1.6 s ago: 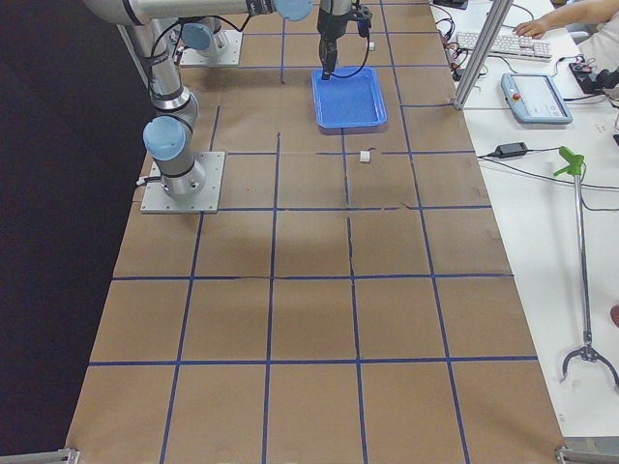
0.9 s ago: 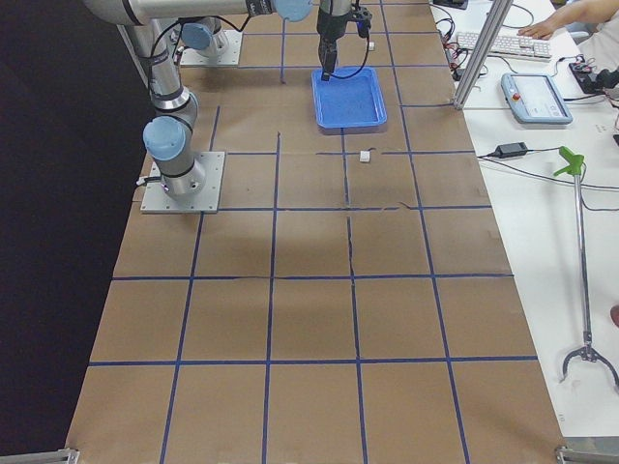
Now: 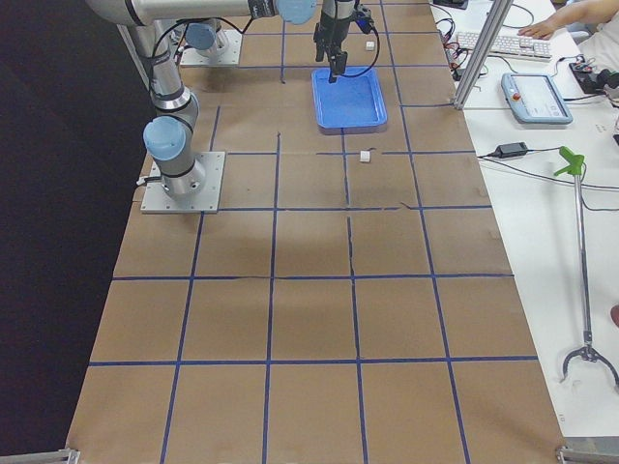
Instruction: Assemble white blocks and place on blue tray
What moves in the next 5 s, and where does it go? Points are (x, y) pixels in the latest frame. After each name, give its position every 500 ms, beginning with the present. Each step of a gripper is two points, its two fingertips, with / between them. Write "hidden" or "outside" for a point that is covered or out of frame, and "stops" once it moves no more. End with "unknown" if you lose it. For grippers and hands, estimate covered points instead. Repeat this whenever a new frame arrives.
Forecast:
white block: (370, 45) (370, 45) (370, 45) (370, 45) (370, 45) (363, 60) (353, 77) (346, 90) (341, 94) stops
robot's left gripper: outside (372, 21)/(372, 32) (370, 40)/(369, 50) (369, 46)/(368, 55) (372, 47)/(371, 51) (376, 55)/(371, 58) (359, 83)/(351, 85) (348, 94)/(339, 94) (346, 95)/(337, 96) (356, 84)/(335, 86) (346, 32)/(324, 34)
robot's right gripper: (319, 64)/(333, 82) (330, 79)/(358, 87) (345, 97)/(374, 97) (353, 117)/(380, 118) (350, 140)/(376, 141) (347, 154)/(371, 155) (350, 153)/(372, 154) (354, 154)/(373, 154) (363, 155)/(372, 155) (369, 153)/(378, 153) (373, 158)/(383, 158)

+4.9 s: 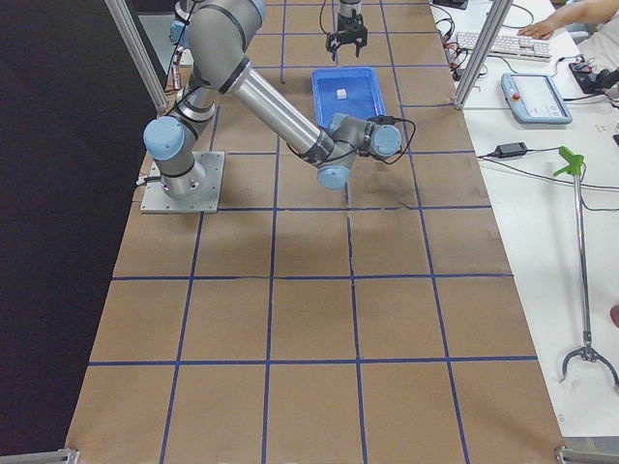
robot's left gripper: (353, 48)/(331, 51) outside/(311, 5) outside outside stops
robot's right gripper: (374, 155)/(383, 155) (371, 163)/(380, 162) (372, 159)/(381, 158) (368, 126)/(378, 125) (360, 92)/(370, 92) (353, 90)/(362, 89) (347, 98)/(356, 98) (342, 98)/(350, 97) stops

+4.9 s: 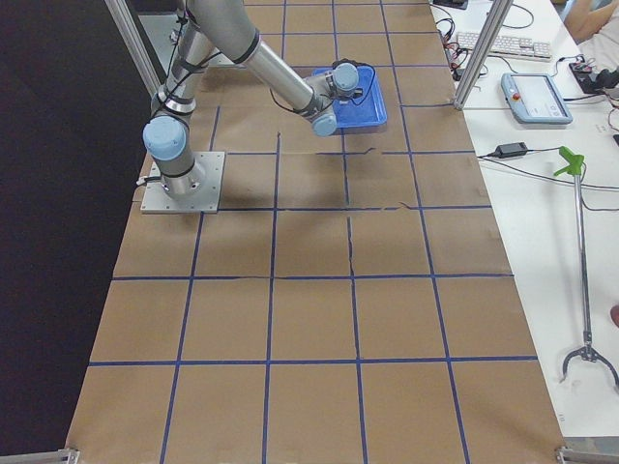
robot's right gripper: (340, 98)/(348, 98) (340, 96)/(348, 96) (339, 97)/(347, 97) (338, 97)/(346, 97) (338, 97)/(346, 98) (337, 97)/(347, 97) (336, 97)/(348, 97) (339, 92)/(361, 95) (347, 90)/(369, 99) (343, 85)/(357, 104) (332, 61)/(335, 82)

